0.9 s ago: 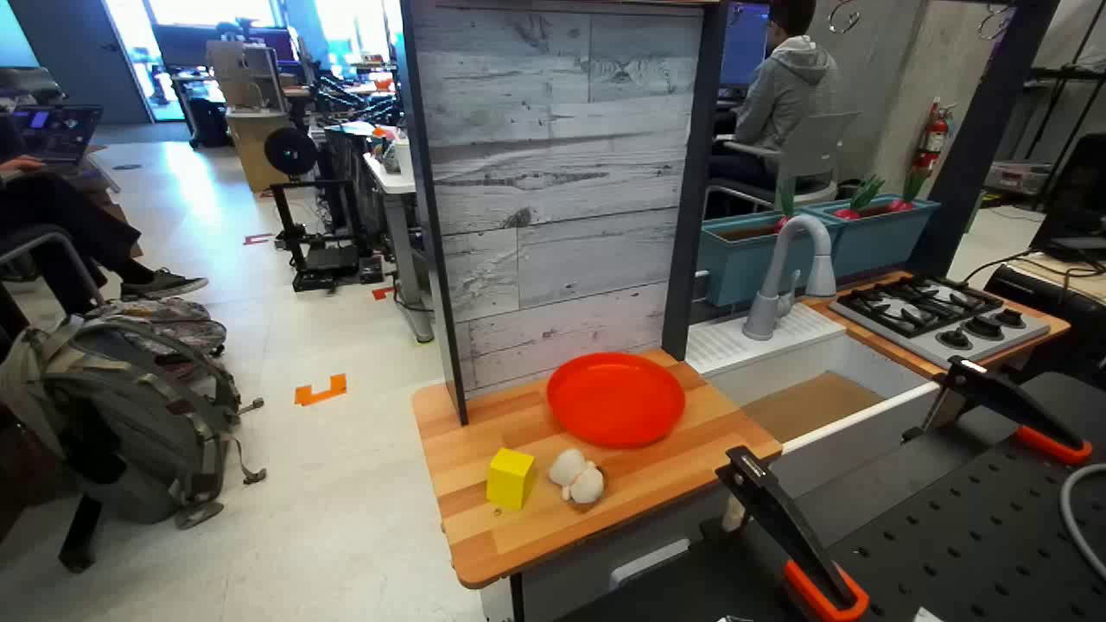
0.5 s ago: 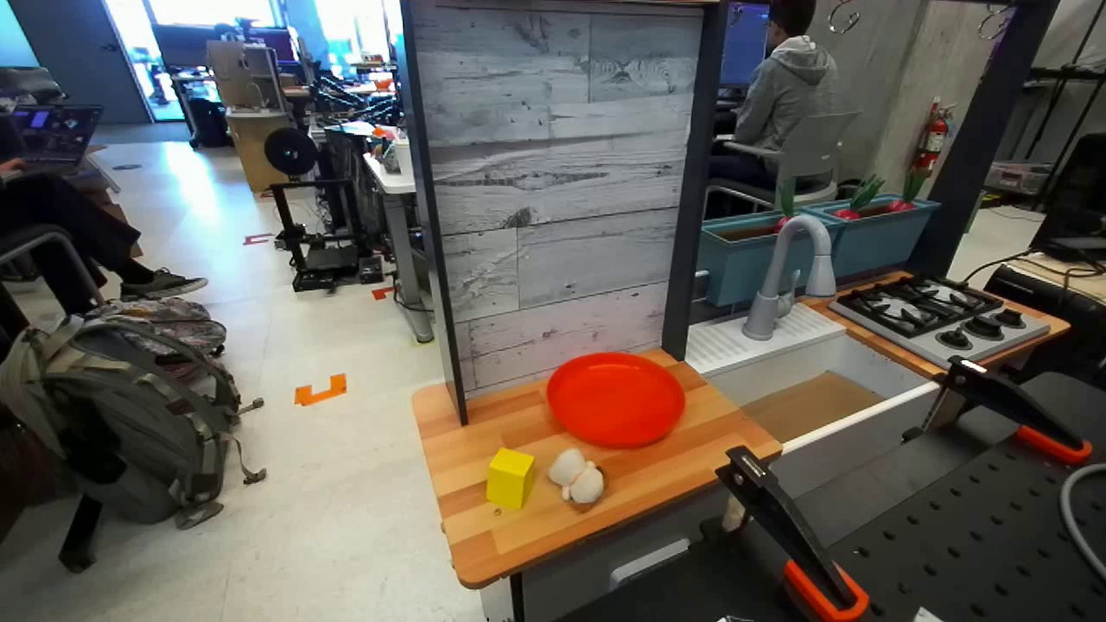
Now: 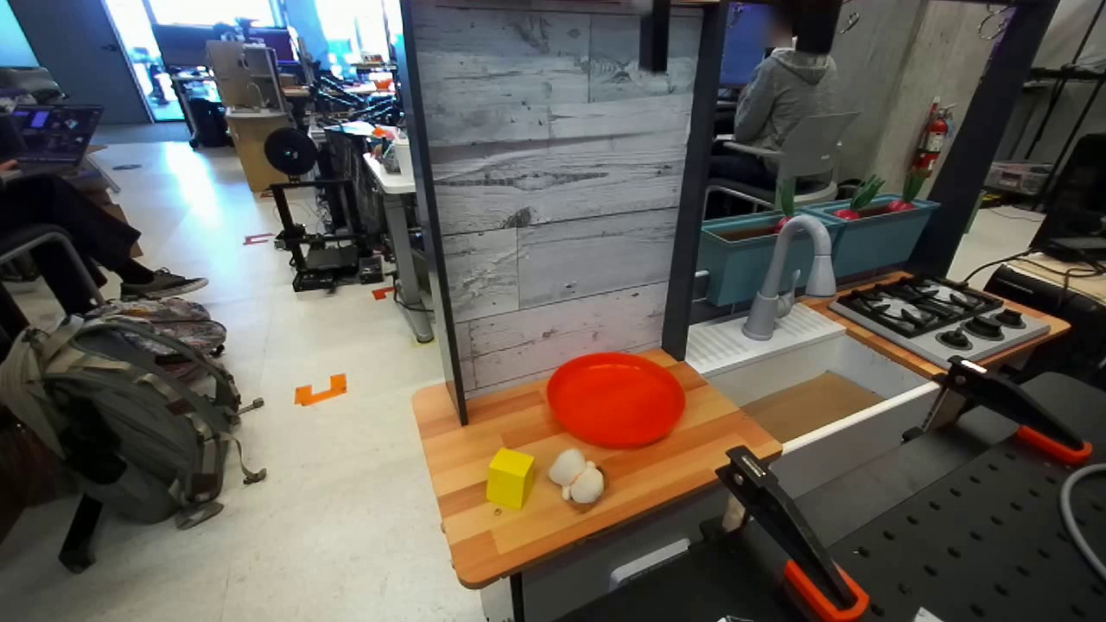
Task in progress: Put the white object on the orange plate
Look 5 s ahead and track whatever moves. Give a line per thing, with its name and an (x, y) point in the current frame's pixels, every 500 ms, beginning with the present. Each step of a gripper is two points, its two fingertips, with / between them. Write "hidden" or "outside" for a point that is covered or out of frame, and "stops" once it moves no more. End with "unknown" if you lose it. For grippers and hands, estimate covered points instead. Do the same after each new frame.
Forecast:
white plush toy: (577, 477) (577, 477) (577, 477) (577, 477) (577, 477) (577, 477) (562, 468) (578, 462) (574, 460) (590, 404) (618, 357)
gripper: (809, 50)/(664, 68) (770, 290)/(659, 305) (785, 399)/(683, 422) (777, 385)/(678, 406) (719, 415)/(631, 426) (670, 457)/(587, 466) (632, 463)/(553, 470) (608, 471)/(551, 476) (582, 474)/(565, 475) (593, 424)/(580, 425) (629, 367)/(616, 366)

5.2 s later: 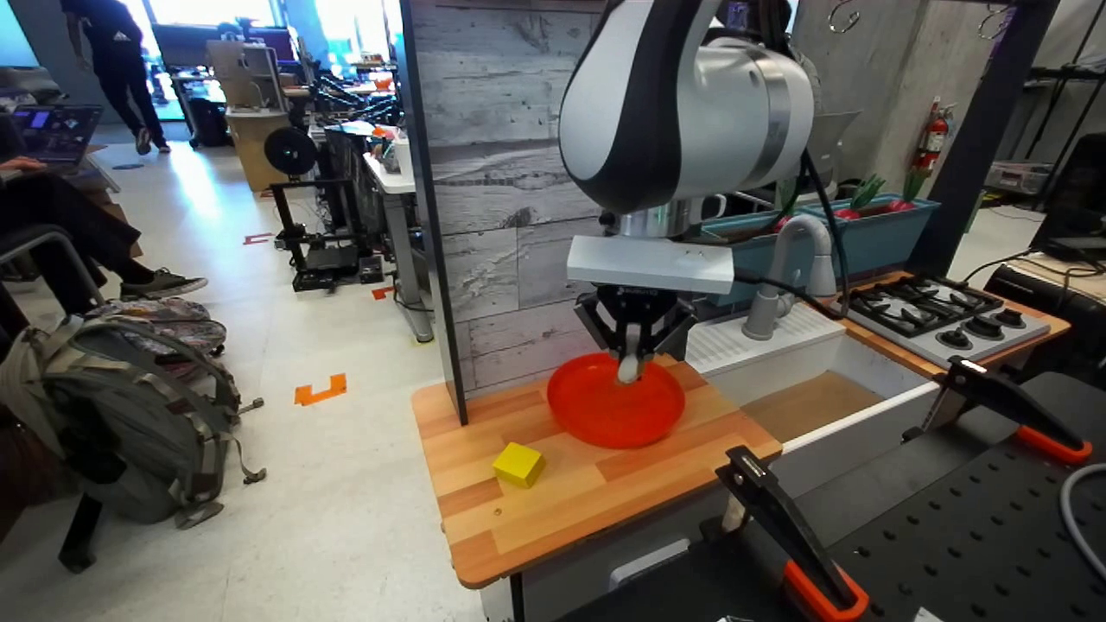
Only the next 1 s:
white plush toy: (631, 356) (631, 387) (634, 413)
gripper: (636, 375)/(624, 373) (642, 402)/(623, 400) (658, 395)/(602, 388)

